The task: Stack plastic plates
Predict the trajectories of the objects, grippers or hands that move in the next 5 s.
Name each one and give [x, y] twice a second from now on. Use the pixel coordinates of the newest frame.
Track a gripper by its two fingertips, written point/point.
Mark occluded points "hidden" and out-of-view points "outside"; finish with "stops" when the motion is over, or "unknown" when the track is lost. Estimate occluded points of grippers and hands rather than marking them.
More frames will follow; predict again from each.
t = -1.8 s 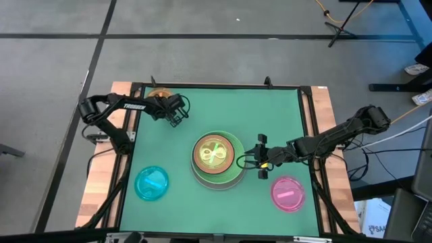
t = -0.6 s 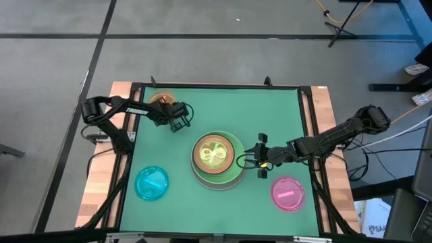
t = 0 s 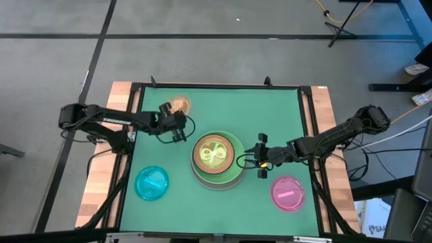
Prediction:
translucent orange plate: [177, 107] [193, 126] [202, 137] [210, 148] [213, 152] stops
translucent pink plate: [288, 194] [288, 194] [288, 194] [288, 194] [288, 194] [288, 194] [288, 194] [288, 194] [286, 194] [277, 193] [257, 187]
robot's left gripper: [181, 120]/[181, 120] [191, 139]/[191, 139] [200, 159]/[200, 159] [202, 163]/[202, 163] [203, 158]/[203, 162] [197, 164]/[196, 169] stops
robot's right gripper: [244, 159]/[245, 153] [244, 159]/[245, 153] [244, 159]/[245, 153] [244, 160]/[245, 153] [244, 160]/[245, 153] [262, 173]/[262, 166] [286, 178]/[288, 172] [285, 180]/[285, 174] [281, 183]/[282, 177] [282, 182]/[282, 181] [265, 175]/[265, 175]

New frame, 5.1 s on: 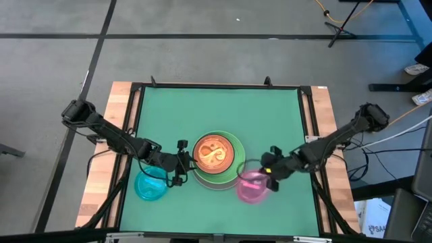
translucent pink plate: [253, 186] [228, 159] [216, 152] [214, 153] stops
translucent blue plate: [151, 183] [151, 183] [151, 183] [151, 183] [151, 183] [151, 183] [156, 180] [160, 179] [161, 181] [175, 174] [192, 165]
robot's left gripper: [197, 162]/[197, 168] [197, 162]/[196, 168] [187, 165]/[187, 170] [184, 169]/[183, 174] [163, 168]/[163, 173] [148, 162]/[150, 166] [149, 166]/[150, 170] [150, 170]/[151, 173] [153, 169]/[154, 172] [156, 169]/[156, 169] [175, 165]/[175, 165]
robot's right gripper: [260, 172]/[260, 172] [241, 148]/[241, 148] [231, 140]/[231, 140] [226, 145]/[226, 144] [224, 148]/[227, 141] [226, 151]/[228, 144] [227, 152]/[229, 145] [227, 152]/[229, 145] [227, 152]/[229, 145] [229, 152]/[231, 145] [238, 154]/[240, 146]

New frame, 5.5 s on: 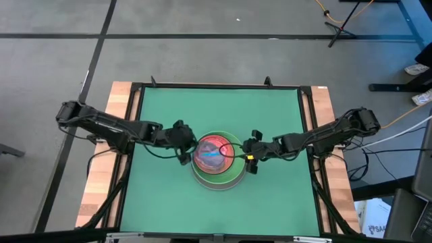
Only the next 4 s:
robot's left gripper: [197, 144]/[197, 144] [201, 141]/[201, 141] [200, 142]/[200, 143] [198, 140]/[199, 144] [192, 138]/[192, 142] [177, 135]/[177, 136] [172, 137]/[172, 137] [170, 135]/[170, 135] [170, 132]/[170, 133]
robot's right gripper: [239, 156]/[240, 149] [240, 156]/[241, 149] [240, 157]/[241, 149] [240, 158]/[241, 150] [247, 148]/[247, 142] [263, 143]/[263, 142] [271, 141]/[271, 141] stops

